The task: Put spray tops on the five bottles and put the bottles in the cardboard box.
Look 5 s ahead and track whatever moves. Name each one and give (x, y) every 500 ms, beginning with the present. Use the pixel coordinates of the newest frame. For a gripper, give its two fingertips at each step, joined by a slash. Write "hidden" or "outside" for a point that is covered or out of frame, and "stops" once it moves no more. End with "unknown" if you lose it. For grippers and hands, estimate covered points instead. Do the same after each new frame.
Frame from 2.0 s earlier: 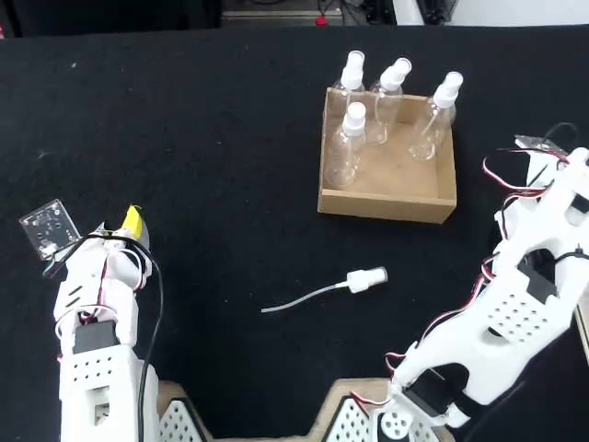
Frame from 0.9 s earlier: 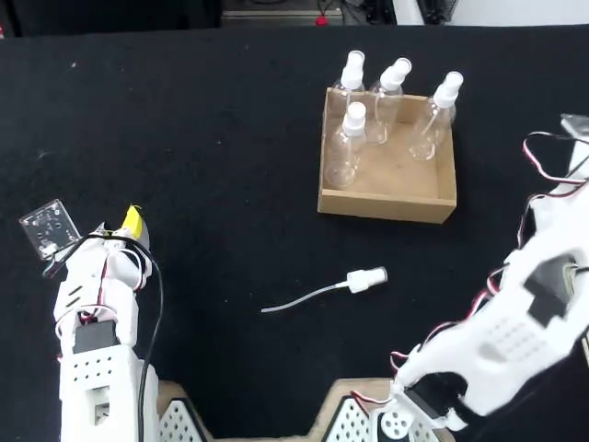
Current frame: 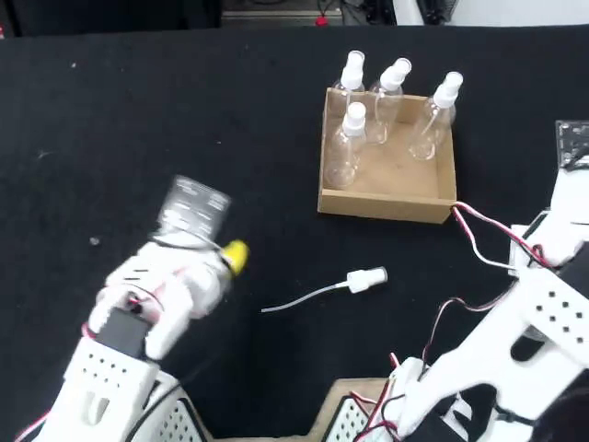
white spray top with tube: (351, 284) (351, 284) (351, 284) hidden hidden hidden hidden hidden (204, 146) (230, 132) (262, 116)
clear plastic bottle: (539, 320) (554, 333) (553, 337) (545, 339) (545, 339) (543, 342) (488, 303) (419, 254) (351, 205) (329, 202) (319, 211)
left gripper: (236, 241)/(244, 243) (310, 282)/(317, 291) (344, 273)/(358, 300) (364, 265)/(379, 292) (365, 275)/(373, 293) (346, 290)/(354, 306) (303, 246)/(315, 257) (253, 187)/(272, 194) (204, 128)/(229, 130) (217, 102)/(246, 103) (246, 85)/(276, 86)
right gripper: (525, 311)/(559, 330) (537, 324)/(572, 343) (536, 327)/(570, 345) (528, 330)/(562, 348) (528, 330)/(562, 348) (527, 332)/(561, 350) (468, 295)/(505, 304) (396, 247)/(436, 246) (323, 200)/(366, 188) (302, 197)/(345, 179) (293, 206)/(336, 183)

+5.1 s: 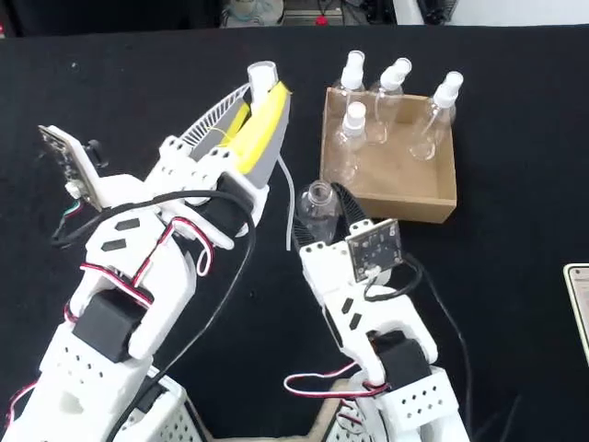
white spray top with tube: (269, 112) (265, 94) (280, 87) (298, 83) (313, 85) (324, 88) (324, 93) (315, 118) (315, 142) (312, 159) (314, 174)
left gripper: (251, 82)/(283, 83) (246, 67)/(281, 71) (263, 58)/(296, 63) (283, 52)/(315, 58) (298, 53)/(330, 60) (311, 55)/(341, 62) (310, 61)/(341, 69) (302, 87)/(331, 95) (304, 113)/(331, 120) (299, 128)/(328, 136) (298, 125)/(327, 132)

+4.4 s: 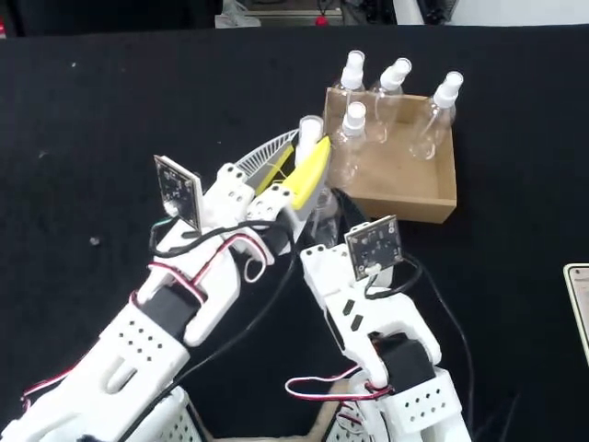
white spray top with tube: (311, 157) (314, 171) (316, 185) (327, 187) (344, 180) (359, 146) (377, 112) (406, 104) (413, 110) (411, 121) (408, 127)
clear plastic bottle: (319, 216) (319, 216) (319, 216) (327, 213) (341, 207) (357, 175) (374, 141) (399, 133) (405, 138) (404, 147) (401, 152)
left gripper: (299, 129)/(328, 136) (298, 126)/(327, 132) (297, 123)/(326, 129) (255, 132)/(283, 134) (185, 150)/(213, 147) (172, 179)/(197, 175) (172, 190)/(198, 186) stops
right gripper: (291, 209)/(336, 189) (291, 209)/(336, 189) (291, 209)/(336, 189) (300, 203)/(346, 185) (315, 194)/(362, 178) (330, 163)/(380, 148) (346, 129)/(396, 119) (372, 114)/(421, 114) (381, 118)/(428, 121) (381, 128)/(427, 131) (379, 135)/(425, 137)

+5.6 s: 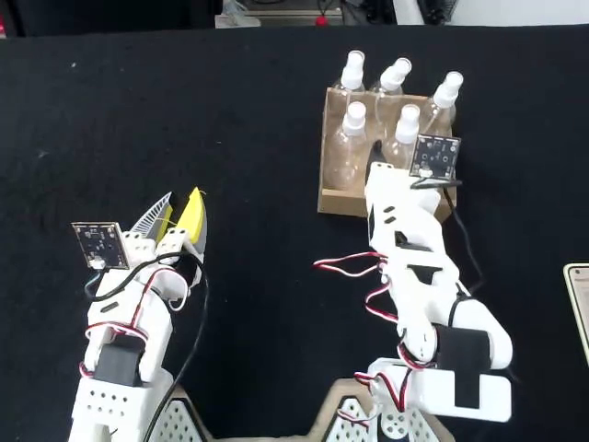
white spray top with tube: (406, 130) (405, 127) (405, 125) (405, 124) (405, 124) (398, 141) (398, 145) stops
clear plastic bottle: (399, 156) (399, 153) (399, 151) (399, 150) (399, 150) (393, 164) (393, 168) stops
right gripper: (378, 140)/(423, 141) (377, 139)/(422, 139) (377, 138)/(422, 138) (377, 137)/(422, 137) (377, 137)/(422, 137) (373, 148)/(417, 149) (374, 146)/(417, 152) (372, 155)/(424, 161) (371, 161)/(431, 167) (377, 149)/(437, 158) (378, 153)/(439, 163)

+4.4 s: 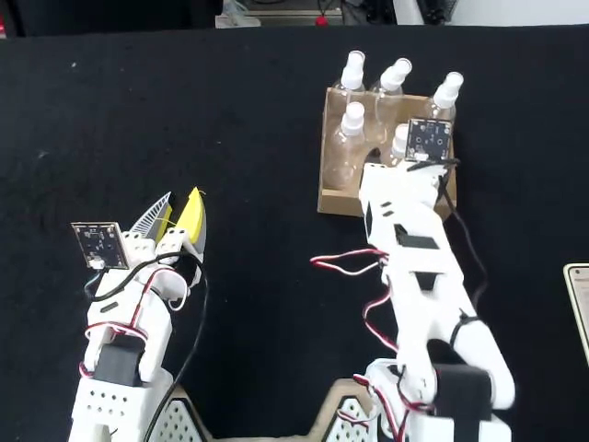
left gripper: (170, 192)/(196, 187) (170, 192)/(196, 187) (170, 192)/(196, 187) (170, 192)/(196, 187) (170, 192)/(195, 187) (171, 195)/(185, 193) (173, 207)/(179, 207) (174, 245)/(181, 247) (173, 279)/(180, 282) (165, 299)/(172, 302) (147, 308)/(154, 309)
right gripper: (376, 148)/(436, 157) (378, 152)/(439, 162) (379, 157)/(441, 167) (380, 166)/(443, 176) (386, 177)/(448, 186) (384, 217)/(446, 225) (373, 257)/(435, 264) (371, 293)/(418, 298) (375, 311)/(408, 314) (380, 312)/(406, 315) (389, 313)/(410, 317)

